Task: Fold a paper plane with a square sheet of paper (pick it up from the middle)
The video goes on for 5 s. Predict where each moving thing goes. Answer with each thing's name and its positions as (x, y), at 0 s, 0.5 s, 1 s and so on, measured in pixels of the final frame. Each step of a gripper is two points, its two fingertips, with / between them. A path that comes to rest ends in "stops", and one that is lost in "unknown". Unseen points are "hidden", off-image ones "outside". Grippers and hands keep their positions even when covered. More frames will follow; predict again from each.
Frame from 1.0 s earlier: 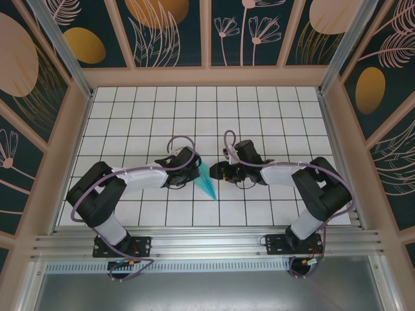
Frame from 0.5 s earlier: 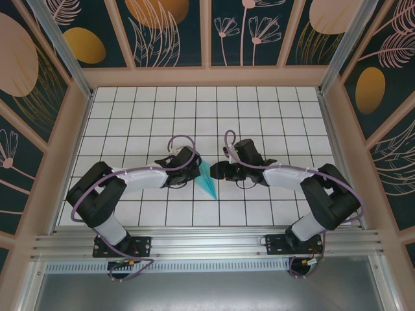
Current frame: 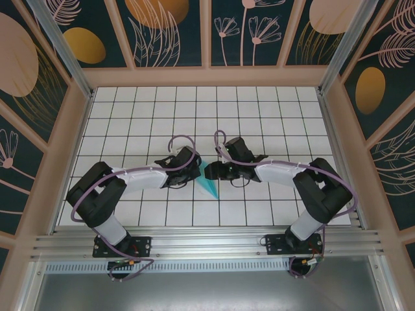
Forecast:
turquoise paper plane: (205, 178) (206, 177) (206, 176) (207, 175) (210, 170) (220, 157) (222, 151) stops
robot's left gripper: (194, 172)/(194, 171) (193, 172)/(194, 172) (193, 172)/(194, 172) (193, 172)/(194, 172) (193, 169)/(199, 167) (186, 164)/(195, 161) (181, 164)/(190, 160) (182, 165)/(190, 161) (182, 165)/(190, 161) (181, 164)/(190, 161) (159, 155)/(173, 149)
robot's right gripper: (205, 174)/(215, 174) (205, 177)/(213, 177) (204, 180)/(211, 180) (207, 183)/(212, 182) (211, 178)/(211, 178) (224, 158)/(225, 158) (222, 161)/(226, 161) (220, 160)/(225, 160) (219, 159)/(226, 159) (218, 144)/(231, 144) (276, 128)/(298, 138)

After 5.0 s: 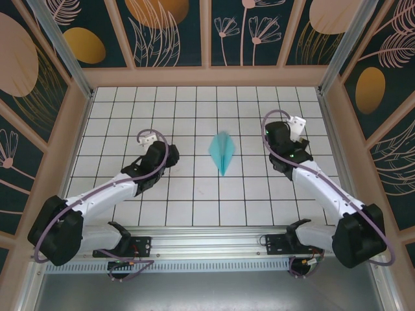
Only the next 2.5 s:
robot's left gripper: (158, 154)/(172, 149) (116, 152)/(138, 141) (103, 151)/(125, 141) (105, 149)/(127, 141) stops
robot's right gripper: (277, 129)/(299, 138) (279, 139)/(300, 145) stops

